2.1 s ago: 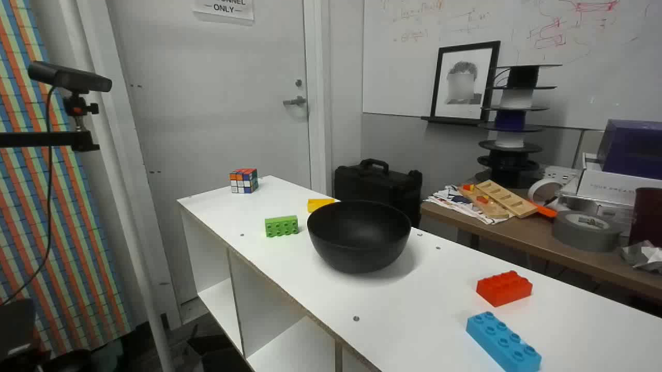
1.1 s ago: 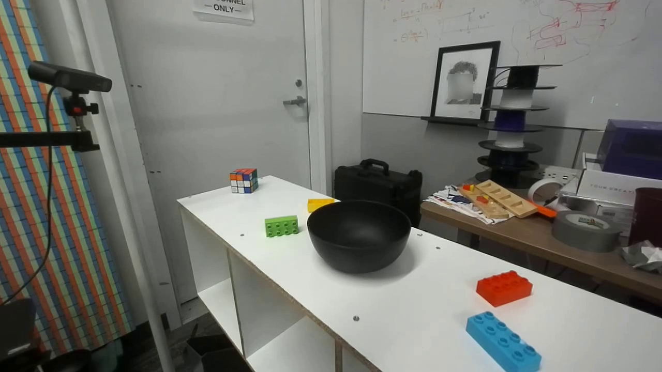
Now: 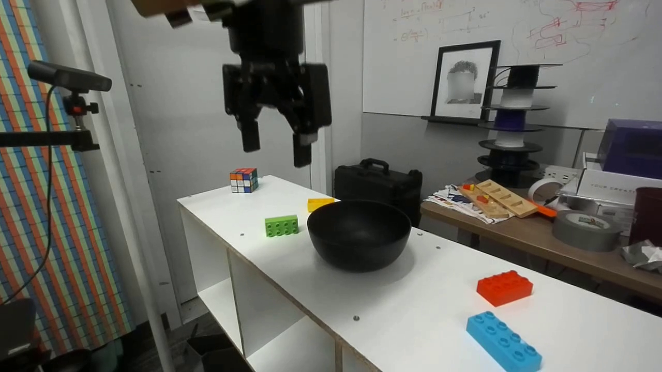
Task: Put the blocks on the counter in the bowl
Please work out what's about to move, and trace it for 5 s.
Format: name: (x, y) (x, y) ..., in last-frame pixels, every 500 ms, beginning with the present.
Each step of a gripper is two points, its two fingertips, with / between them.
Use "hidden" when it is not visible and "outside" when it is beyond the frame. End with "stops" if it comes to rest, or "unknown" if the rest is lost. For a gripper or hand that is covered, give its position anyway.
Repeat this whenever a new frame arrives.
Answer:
green toy block: (281, 226) (281, 226) (281, 226) (281, 226) (280, 227) (279, 219) (284, 195) (315, 205) (329, 215) (339, 216) (356, 241)
gripper: (302, 164)/(254, 152) (290, 203)/(259, 187) (283, 212)/(257, 197) (290, 233)/(265, 218) (282, 237)/(268, 229) (276, 237)/(267, 233) (285, 198)/(277, 194) (332, 203)/(323, 197) (326, 230)/(317, 224) (341, 216)/(324, 209) (316, 190)/(281, 178)

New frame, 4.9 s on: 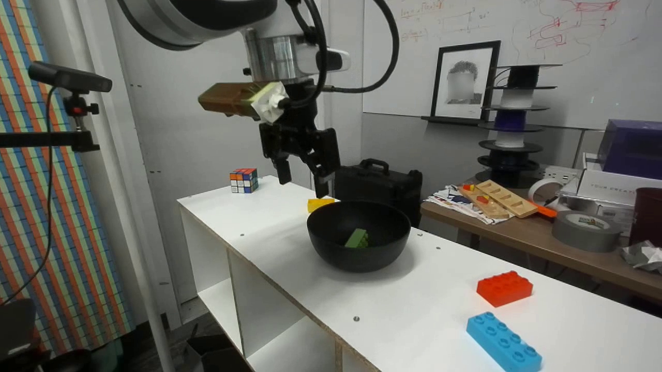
yellow toy block: (322, 207) (322, 207) (322, 207) (322, 207) (321, 207) (319, 207) (315, 195) (323, 163) (348, 163) (361, 210) (370, 237)
gripper: (322, 195)/(287, 184) (293, 170)/(262, 158) (304, 191)/(283, 174) (318, 205)/(300, 189) (338, 212)/(319, 197) (334, 212)/(326, 206) (332, 208)/(324, 202) (335, 162)/(325, 158) (383, 161)/(369, 156) (376, 217)/(362, 209) (396, 206)/(361, 193)

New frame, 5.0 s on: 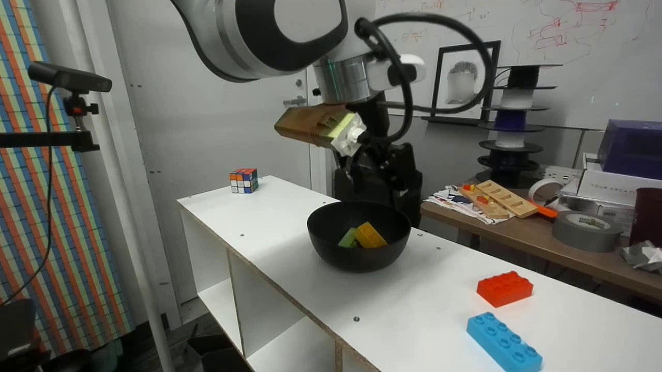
red toy block: (504, 288) (504, 288) (504, 288) (504, 288) (504, 288) (505, 289) (506, 290) (503, 288) (486, 276) (433, 235) (381, 217)
gripper: (396, 206)/(361, 193) (456, 211)/(395, 184) (549, 282)/(456, 226) (560, 265)/(484, 222) (543, 279)/(477, 240) (555, 296)/(487, 254) (539, 325)/(476, 280) (520, 312)/(492, 292) (498, 298)/(475, 283) (445, 250)/(424, 239) (371, 228)/(352, 218)

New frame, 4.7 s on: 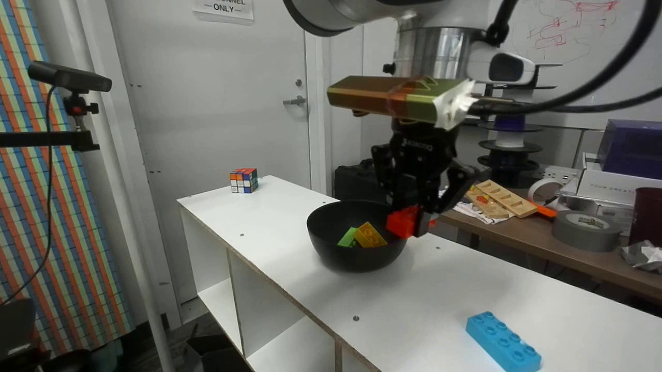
red toy block: (411, 220) (366, 215) (362, 227) (361, 240) (360, 246) stops
blue toy block: (503, 342) (503, 342) (503, 342) (503, 342) (503, 342) (503, 342) (503, 342) (503, 342) (503, 342) (509, 341) (517, 320)
gripper: (420, 236)/(399, 225) (371, 227)/(352, 219) (375, 219)/(350, 211) (418, 217)/(361, 199) (501, 262)/(389, 226) (650, 345)/(490, 319) (591, 339)/(488, 341) (584, 339)/(496, 349) (559, 348)/(483, 359) (544, 357)/(504, 364) (546, 345)/(515, 348)

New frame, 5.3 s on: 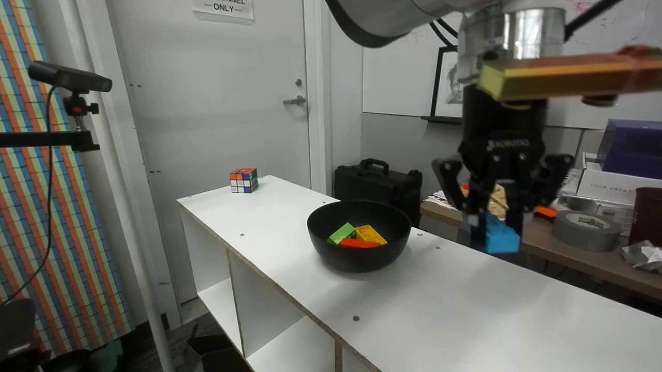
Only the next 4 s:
blue toy block: (492, 230) (404, 204) (359, 226) (361, 231) (369, 233) (377, 234) stops
gripper: (513, 246)/(483, 247) (418, 211)/(392, 210) (370, 246)/(346, 244) (360, 219)/(334, 220) (378, 188)/(323, 196) (346, 183)/(289, 188) (319, 157)/(267, 152) (312, 103)/(270, 99) (300, 78)/(265, 78)

